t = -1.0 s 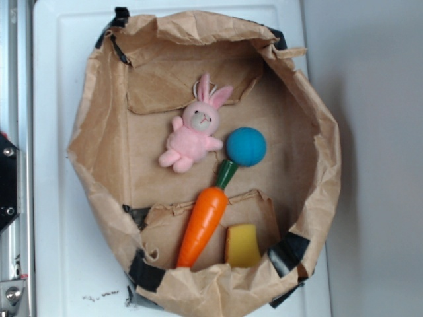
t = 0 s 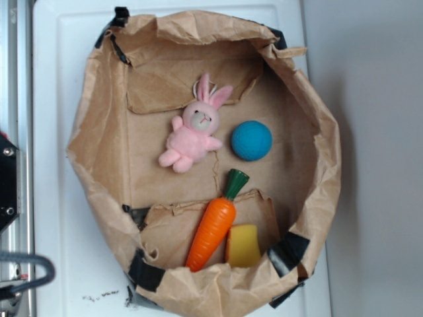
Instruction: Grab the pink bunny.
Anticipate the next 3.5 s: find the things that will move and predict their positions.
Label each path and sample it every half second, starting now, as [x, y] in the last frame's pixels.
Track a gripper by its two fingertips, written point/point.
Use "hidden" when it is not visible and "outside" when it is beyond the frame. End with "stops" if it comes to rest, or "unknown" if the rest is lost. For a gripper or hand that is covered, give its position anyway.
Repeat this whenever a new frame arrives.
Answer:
pink plush bunny: [194, 129] [194, 129] hidden [194, 129] [194, 129] [194, 131] [198, 136] [187, 148]
blue ball: [251, 141] [252, 143] [251, 142] hidden hidden [249, 141] [247, 147] [240, 153]
black robot gripper: outside [150, 238]/[117, 136] [221, 205]/[172, 122] [251, 173]/[206, 105] [235, 160]/[194, 100] [223, 152]/[186, 98] [223, 161]/[190, 111] [212, 166]/[187, 126]

